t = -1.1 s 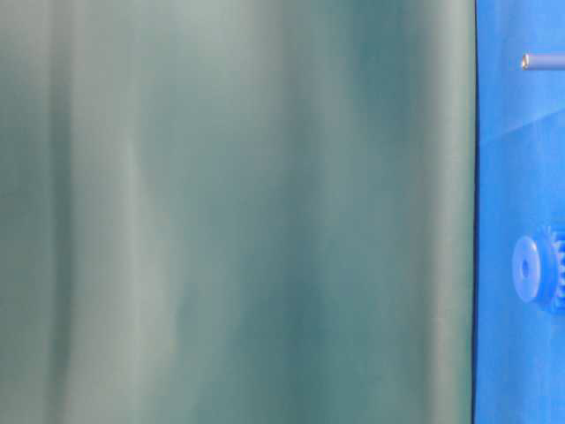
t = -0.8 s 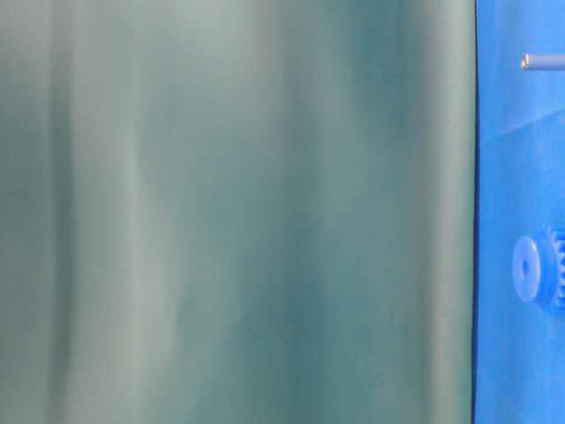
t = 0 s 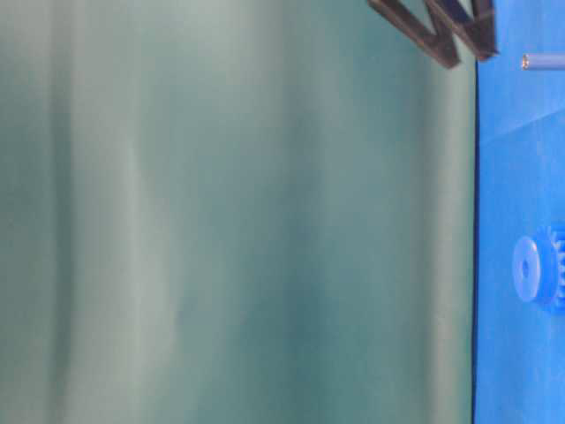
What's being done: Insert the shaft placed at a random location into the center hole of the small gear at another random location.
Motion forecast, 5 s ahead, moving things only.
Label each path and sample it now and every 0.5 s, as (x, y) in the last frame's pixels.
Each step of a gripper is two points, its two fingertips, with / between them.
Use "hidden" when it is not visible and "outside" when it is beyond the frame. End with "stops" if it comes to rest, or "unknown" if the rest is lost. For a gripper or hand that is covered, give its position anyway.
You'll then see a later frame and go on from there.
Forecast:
light blue cylindrical shaft: (556, 62) (556, 62) (556, 62) (538, 62) (467, 75) (451, 152) (449, 235) (463, 271) (489, 270) (468, 271) (426, 274)
black robot gripper: (486, 58)/(453, 65) (558, 70)/(518, 70) (538, 74)/(526, 77) (517, 74)/(506, 77) (440, 85)/(430, 90) (424, 163)/(417, 167) (424, 246)/(417, 250) (439, 283)/(432, 287) (468, 285)/(461, 289) (444, 284)/(438, 287) (402, 285)/(395, 289)

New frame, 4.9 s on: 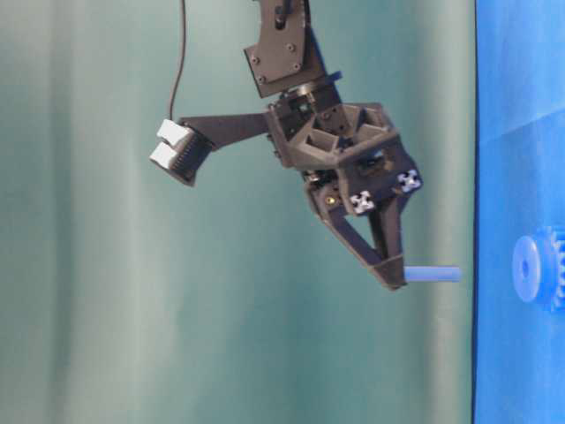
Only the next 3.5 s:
light blue cylindrical shaft: (424, 274) (435, 274) (447, 273) (458, 273) (468, 272) (496, 269) (523, 265) (546, 262)
black robot gripper: (400, 285)/(393, 289) (411, 286)/(405, 289) (423, 286)/(416, 289) (433, 286)/(427, 290) (444, 285)/(438, 288) (473, 281)/(466, 285) (502, 278)/(495, 282) (526, 276)/(518, 279)

